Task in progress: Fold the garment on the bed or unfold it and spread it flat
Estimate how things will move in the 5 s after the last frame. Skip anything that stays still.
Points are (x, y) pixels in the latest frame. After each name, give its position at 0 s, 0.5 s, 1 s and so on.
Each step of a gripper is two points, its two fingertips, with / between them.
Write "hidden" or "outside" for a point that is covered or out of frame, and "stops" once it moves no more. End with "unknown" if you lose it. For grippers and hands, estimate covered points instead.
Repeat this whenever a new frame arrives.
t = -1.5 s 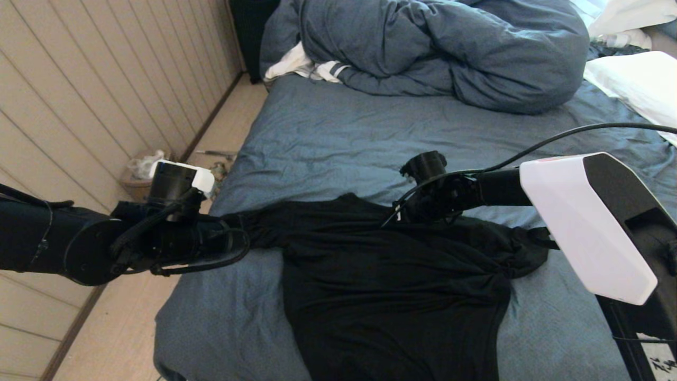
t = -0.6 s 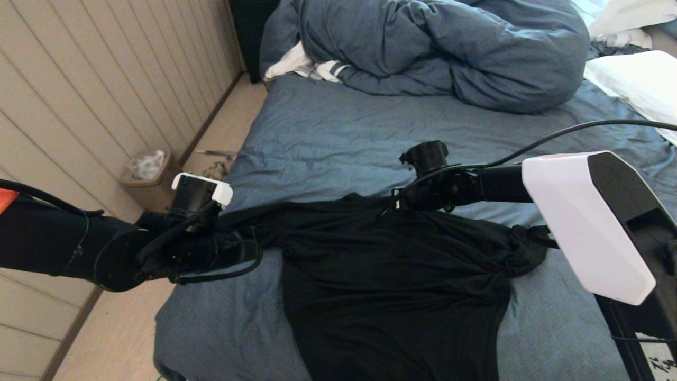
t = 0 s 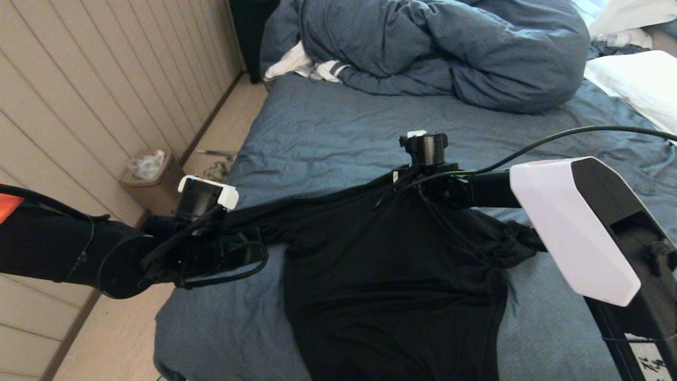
robot's left gripper: (260, 250)/(261, 250) (262, 250)/(263, 250) (267, 256)/(268, 256) (268, 258)/(268, 258) (267, 257)/(267, 257) (270, 261)/(270, 261) (272, 265)/(273, 265) (273, 268)/(274, 268) (274, 272)/(274, 272) (277, 276)/(278, 276) (280, 277)/(280, 277)
robot's right gripper: (408, 172)/(409, 171) (414, 163)/(415, 163) (416, 169)/(417, 169) (407, 171)/(425, 169) (404, 167)/(436, 166) (461, 186)/(463, 186) (506, 211)/(517, 214) (497, 223)/(531, 230) (494, 225)/(524, 233) (513, 225)/(514, 225) (530, 194)/(532, 194)

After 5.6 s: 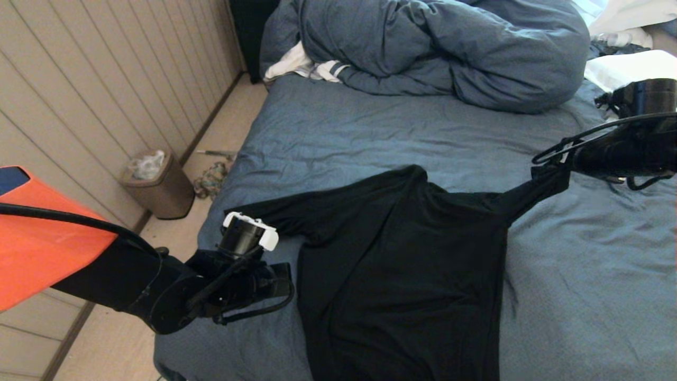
black long-sleeved shirt: (400, 272) (402, 272) (404, 272) (405, 272) (405, 272) (411, 271) stops
robot's left gripper: (280, 279)/(281, 279) (281, 280)/(282, 280) (282, 281)/(283, 281) (294, 237)/(295, 237) (276, 217)/(276, 217) (266, 221)/(267, 220) (266, 222)/(267, 222) (266, 222)/(267, 222) (266, 222)/(266, 222) (266, 221)/(266, 221) (264, 217)/(264, 216)
robot's right gripper: (558, 164)/(560, 164) (574, 157)/(576, 157) (586, 169)/(588, 170) (584, 181)/(585, 181) (579, 180)/(580, 180) (591, 171)/(593, 171) (590, 177)/(592, 178) (587, 209)/(589, 210) (584, 234)/(586, 235) (571, 227)/(598, 235) (571, 220)/(611, 231)

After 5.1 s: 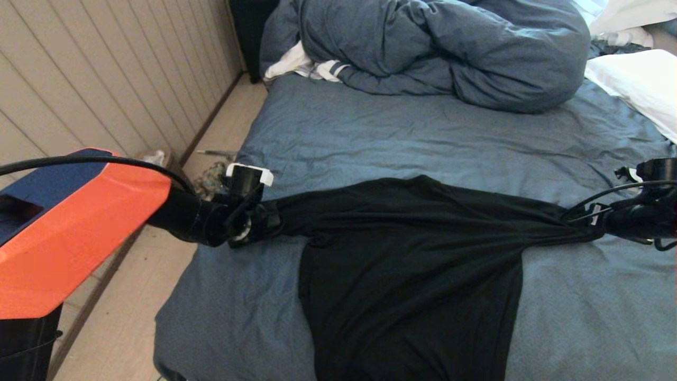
robot's left gripper: (263, 216)/(264, 215) (266, 229)/(266, 228) (263, 252)/(264, 252) (264, 257)/(265, 257) (265, 255)/(265, 255) (265, 257)/(265, 256) (272, 267)/(272, 267) (284, 281)/(285, 281) (286, 283)/(287, 283) (287, 285)/(287, 285) (291, 293)/(292, 293)
robot's right gripper: (573, 221)/(608, 231) (571, 265)/(573, 265) (512, 333)/(515, 333) (484, 361)/(513, 355) (464, 360)/(501, 352) (477, 352)/(480, 352) (495, 355)/(497, 355) (503, 349)/(505, 349) (490, 366)/(521, 357) (497, 372)/(516, 366) outside

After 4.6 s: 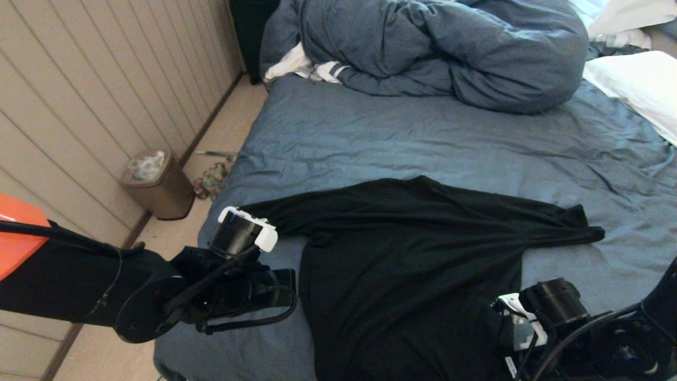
black long-sleeved shirt: (413, 274) (415, 275) (422, 277) (427, 279) stops
robot's left gripper: (287, 286)/(288, 286) (291, 294)/(292, 294) (293, 295)/(293, 295) (293, 296)/(293, 296) (293, 296)/(294, 296) (293, 294)/(294, 294) (285, 260)/(285, 259) (253, 186)/(254, 186) (258, 181)/(259, 181) (280, 194)/(281, 194) (308, 230)/(309, 230)
robot's right gripper: (509, 372)/(511, 372) outside outside outside outside outside (576, 303)/(631, 301) (528, 184)/(577, 195) (486, 166)/(488, 166) (461, 175)/(462, 176) (455, 181)/(456, 181)

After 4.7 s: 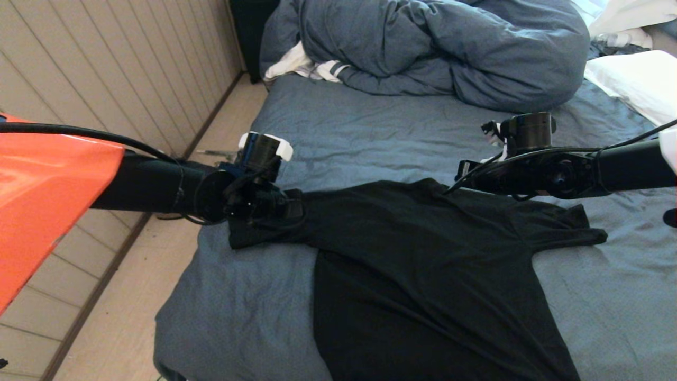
robot's left gripper: (290, 209)/(290, 209) (313, 233)/(314, 233) (298, 222)/(298, 222) (279, 198)/(280, 198) (273, 195)/(274, 195) (278, 224)/(279, 224) (268, 212)/(269, 211) (240, 198)/(240, 197) (222, 183)/(222, 183) (142, 211)/(143, 211) outside
robot's right gripper: (457, 178)/(458, 178) (455, 181)/(456, 182) (454, 180)/(455, 181) (454, 180)/(455, 180) (456, 179)/(457, 179) (456, 180)/(457, 180) (454, 181)/(455, 181) (453, 181)/(454, 181) (471, 178)/(472, 178) (559, 213)/(560, 213) outside

